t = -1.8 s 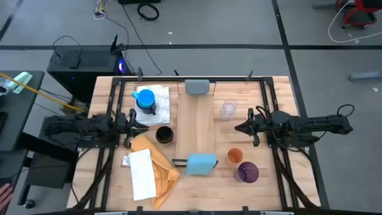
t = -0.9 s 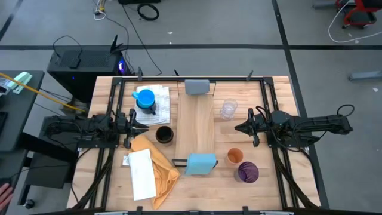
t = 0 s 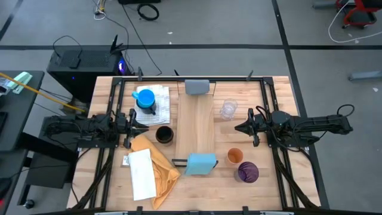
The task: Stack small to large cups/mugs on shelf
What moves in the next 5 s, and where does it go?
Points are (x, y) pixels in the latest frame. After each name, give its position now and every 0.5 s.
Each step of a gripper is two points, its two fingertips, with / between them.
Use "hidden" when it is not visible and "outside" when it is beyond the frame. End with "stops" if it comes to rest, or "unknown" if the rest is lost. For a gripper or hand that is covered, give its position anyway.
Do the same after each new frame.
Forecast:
robot's left gripper: (149, 128)/(149, 130) (149, 128)/(149, 131) (149, 128)/(149, 131) (149, 128)/(149, 131) (149, 128)/(149, 130) (149, 128)/(149, 130) (141, 113)/(141, 115) (145, 104)/(145, 107) (163, 95)/(163, 95) (187, 99)/(187, 99) (190, 99)/(190, 100)
robot's right gripper: (235, 129)/(235, 127) (235, 129)/(235, 127) (235, 129)/(235, 127) (235, 129)/(235, 127) (235, 129)/(235, 127) (235, 129)/(235, 127) (235, 129)/(235, 127) (235, 129)/(235, 127) (235, 126)/(235, 125) (244, 116)/(243, 115) (258, 93)/(257, 91)

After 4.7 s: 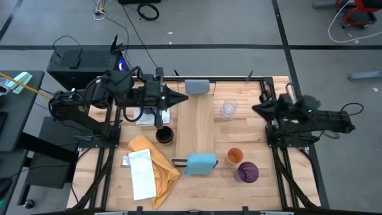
robot's left gripper: (188, 98)/(188, 99) (191, 99)/(191, 100) (188, 91)/(188, 91) (192, 91)/(192, 91) (197, 108)/(197, 108) (198, 116)/(199, 118) (210, 119)/(210, 120) (219, 139)/(219, 140) (226, 149)/(226, 149) (215, 140)/(215, 140) (167, 121)/(169, 124)
robot's right gripper: (253, 106)/(252, 105) (257, 84)/(257, 83) (243, 79)/(243, 77) (255, 73)/(255, 71) (251, 77)/(251, 75) (238, 89)/(238, 88) (239, 89)/(239, 87) (239, 88)/(239, 87) (245, 100)/(244, 98) (252, 118)/(251, 116) (237, 122)/(236, 120)

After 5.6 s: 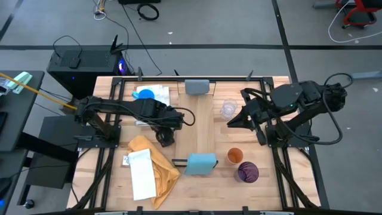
robot's left gripper: (163, 125)/(167, 134) (182, 131)/(186, 140) (196, 128)/(200, 136) (219, 136)/(223, 142) (232, 138)/(235, 144) (232, 143)/(236, 149) (231, 143)/(234, 149) (230, 141)/(233, 148) (227, 142)/(230, 148) (227, 144)/(231, 149) (227, 148)/(231, 153)
robot's right gripper: (229, 126)/(228, 124) (237, 126)/(236, 124) (248, 131)/(248, 129) (251, 128)/(251, 126) stops

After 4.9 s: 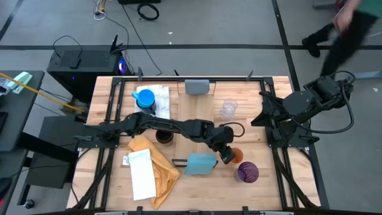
orange plastic cup: (234, 158) (234, 158) (233, 158) (232, 159) (229, 153) (225, 143) (220, 133) (213, 121) (204, 109) (196, 97) hidden
purple ribbed tumbler: (247, 173) (247, 173) (247, 173) (247, 173) (248, 174) (251, 176) (254, 179) stops
robot's left gripper: (227, 148)/(231, 154) (228, 147)/(232, 153) (229, 150)/(233, 155) (230, 149)/(233, 153) (231, 149)/(231, 149) (231, 144)/(231, 145) (225, 130)/(225, 130) (204, 102)/(205, 103) (195, 91)/(196, 91) (190, 82)/(190, 83) (186, 107)/(186, 107)

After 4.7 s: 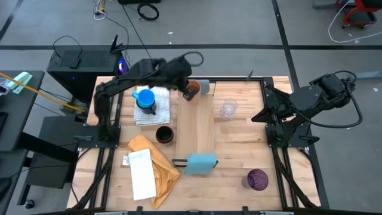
orange plastic cup: (192, 93) hidden hidden hidden (190, 102) (188, 101) (186, 97) stops
robot's left gripper: (189, 86)/(189, 86) (186, 115)/(187, 115) (185, 133)/(185, 133) (185, 110)/(185, 111) (185, 94)/(185, 95) (183, 93)/(183, 93) (180, 87)/(180, 88) (181, 92)/(182, 92) (182, 90)/(183, 90) stops

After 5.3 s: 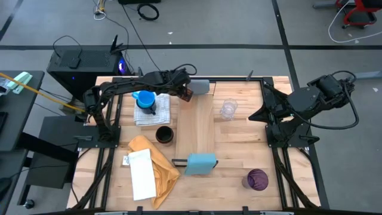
robot's left gripper: (180, 89)/(182, 90) (181, 88)/(183, 89) (182, 87)/(186, 88) (187, 83)/(190, 85) (205, 99)/(207, 102) (181, 120)/(184, 123) (182, 120)/(186, 123) (183, 120)/(186, 123) (170, 136)/(173, 139) (158, 136)/(165, 143) (163, 138)/(167, 147)

